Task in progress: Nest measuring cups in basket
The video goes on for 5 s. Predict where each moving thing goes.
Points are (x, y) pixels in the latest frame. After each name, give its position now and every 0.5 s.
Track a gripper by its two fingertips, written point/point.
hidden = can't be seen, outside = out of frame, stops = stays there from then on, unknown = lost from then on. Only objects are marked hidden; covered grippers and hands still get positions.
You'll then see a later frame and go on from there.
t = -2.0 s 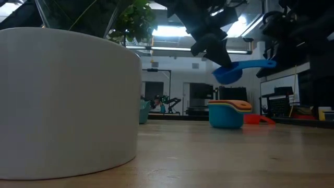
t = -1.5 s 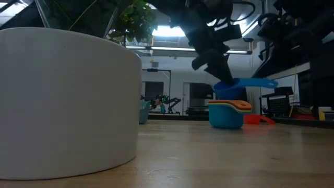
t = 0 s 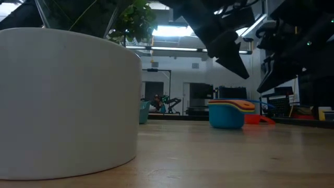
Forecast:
left gripper: (247, 79)/(240, 76) (240, 85)/(237, 85) (230, 99)/(228, 98) (230, 98)/(228, 97) (231, 94)/(229, 93) (232, 91)/(229, 90) (235, 88)/(231, 88) (236, 86)/(233, 87) stops
right gripper: (258, 91)/(260, 92) (259, 100)/(262, 102) (256, 107)/(259, 108) (253, 102)/(256, 104) (246, 86)/(249, 87) (239, 76)/(242, 77) (234, 75)/(237, 77) (234, 78)/(237, 80) (243, 96)/(251, 96) (247, 110)/(257, 110) (247, 117)/(255, 116)

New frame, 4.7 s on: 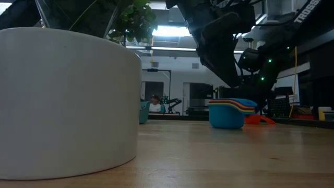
red measuring cup: (256, 119) (257, 119) hidden (204, 72) (197, 55) (191, 30) (186, 19) (184, 16) (183, 16) (181, 12) (181, 10)
left gripper: (237, 86)/(233, 87) (237, 86)/(233, 87) (239, 67)/(235, 67) (216, 50)/(212, 50) (207, 45)/(202, 44) (190, 24)/(186, 23) (188, 22)/(183, 19) (188, 25)/(183, 22) (187, 26)/(182, 23) (194, 21)/(181, 18) (194, 20)/(179, 18)
right gripper: (247, 115)/(257, 114) (247, 118)/(253, 116) (221, 97)/(224, 98) (202, 63)/(205, 65) (194, 41)/(197, 44) (192, 20)/(195, 24) (188, 13)/(192, 17) (187, 11)/(190, 15) (186, 11)/(190, 14) (187, 6)/(190, 10) (187, 4)/(190, 7)

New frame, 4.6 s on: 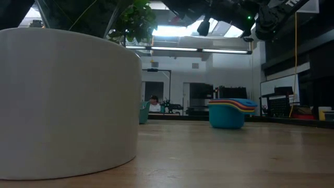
red measuring cup: (181, 11) (181, 9) (180, 7) (180, 5) (181, 5) (184, 8) (186, 13) (187, 13) (188, 15) (190, 28) (167, 13)
left gripper: (195, 20)/(181, 17) (194, 20)/(179, 18) (193, 21)/(178, 18) (192, 21)/(176, 18) (192, 21)/(176, 19) (192, 24)/(177, 23) (188, 27)/(180, 30) (184, 30)/(181, 30) (183, 36)/(180, 35) (190, 46)/(187, 44) (163, 29)/(160, 28)
right gripper: (187, 5)/(190, 9) (187, 4)/(190, 7) (187, 2)/(190, 5) (187, 1)/(190, 3) (187, 1)/(190, 3) (190, 1)/(193, 4) (193, 3)/(195, 6) (195, 1)/(198, 5) (199, 6)/(200, 14) (206, 13)/(207, 20) (213, 27)/(211, 31)

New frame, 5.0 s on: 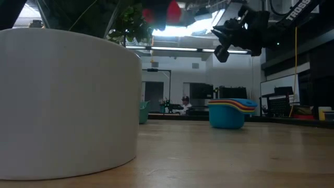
red measuring cup: (167, 13) (189, 11) (212, 9) (220, 18) (229, 27) (237, 36) (214, 22) (190, 8) (202, 32) (224, 67) (227, 78)
left gripper: (163, 29)/(160, 28) (189, 19)/(186, 17) (215, 9)/(212, 7) (223, 19)/(220, 17) (231, 30)/(228, 27) (239, 40)/(236, 37) (217, 23)/(215, 20) (196, 6)/(193, 3) (214, 29)/(211, 27) (240, 64)/(239, 62) (244, 75)/(243, 73)
right gripper: (213, 27)/(211, 31) (213, 29)/(211, 33) (212, 31)/(210, 34) (218, 23)/(216, 26) (224, 14)/(222, 17) (230, 5)/(228, 9) (230, 4)/(228, 8) (231, 2)/(229, 6) (226, 6)/(225, 10) (219, 10)/(220, 14) (219, 34)/(221, 37)

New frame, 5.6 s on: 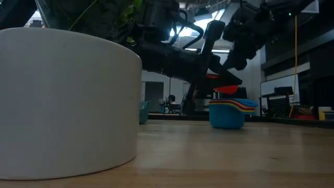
red measuring cup: (224, 85) (224, 85) (223, 86) (222, 89) (226, 91) (226, 94) (226, 102) stops
left gripper: (242, 83)/(240, 80) (241, 83)/(239, 81) (240, 84)/(239, 81) (239, 86)/(241, 80) (243, 87)/(245, 77) (250, 83)/(254, 72) (253, 78)/(258, 67) (249, 61)/(256, 50) (244, 28)/(250, 18) (222, 82)/(223, 77) (219, 97)/(218, 93)
right gripper: (221, 69)/(223, 70) (218, 71)/(220, 72) (216, 72)/(219, 73) (217, 72)/(219, 74) (219, 77)/(222, 78) (225, 78)/(228, 79) (241, 81)/(244, 82) (260, 94)/(263, 94) (257, 94)/(260, 95) (256, 91)/(260, 92) (255, 94)/(258, 95)

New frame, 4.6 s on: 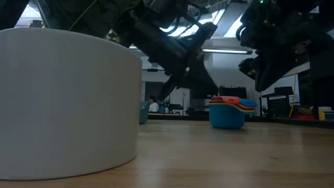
left gripper: (218, 93)/(218, 89) (219, 98)/(218, 94) (220, 103)/(219, 99) (221, 107)/(220, 102) (222, 105)/(222, 101) (223, 104)/(224, 101) (224, 104)/(225, 101) (225, 104)/(227, 100) stops
right gripper: (256, 90)/(259, 91) (255, 95)/(258, 96) (253, 100)/(257, 101) (253, 102)/(257, 103) (260, 93)/(264, 95) (267, 85)/(270, 86) (270, 87)/(273, 88) (280, 89)/(284, 89) (285, 88)/(289, 89) (293, 87)/(297, 87) (301, 85)/(305, 86)

